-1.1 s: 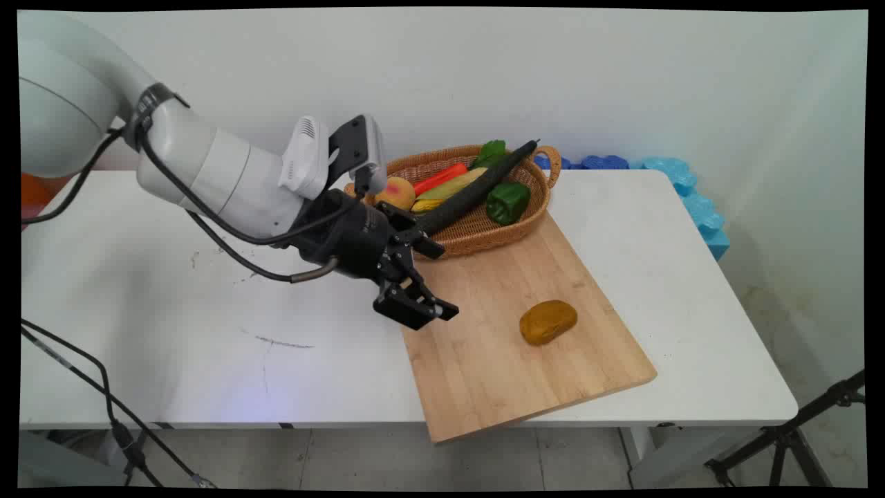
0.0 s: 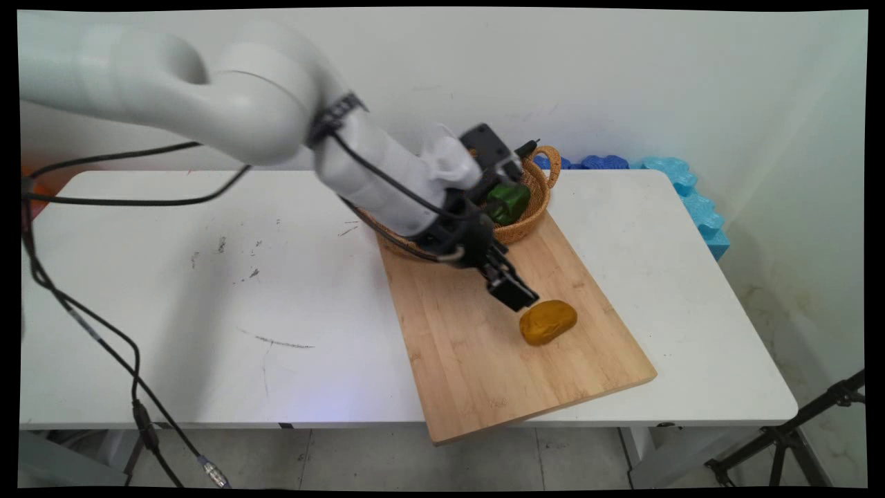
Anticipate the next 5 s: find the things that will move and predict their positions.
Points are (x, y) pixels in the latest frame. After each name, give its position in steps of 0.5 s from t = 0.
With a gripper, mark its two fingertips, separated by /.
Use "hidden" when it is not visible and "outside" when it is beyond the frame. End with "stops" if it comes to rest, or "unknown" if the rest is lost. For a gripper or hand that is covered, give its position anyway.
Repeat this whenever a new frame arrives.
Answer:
brown potato: (548, 322) (548, 322) (548, 322) (550, 323) (550, 318) (537, 273) (523, 229) (484, 211) (446, 206) stops
black robot gripper: (530, 304)/(506, 255) (562, 319)/(542, 282) (578, 332)/(557, 295) (580, 330)/(561, 298) (580, 322)/(563, 296) (567, 276)/(550, 251) (554, 230)/(537, 206) (514, 210)/(498, 188) (473, 202)/(459, 184) (464, 205)/(453, 189) (469, 208)/(456, 191)

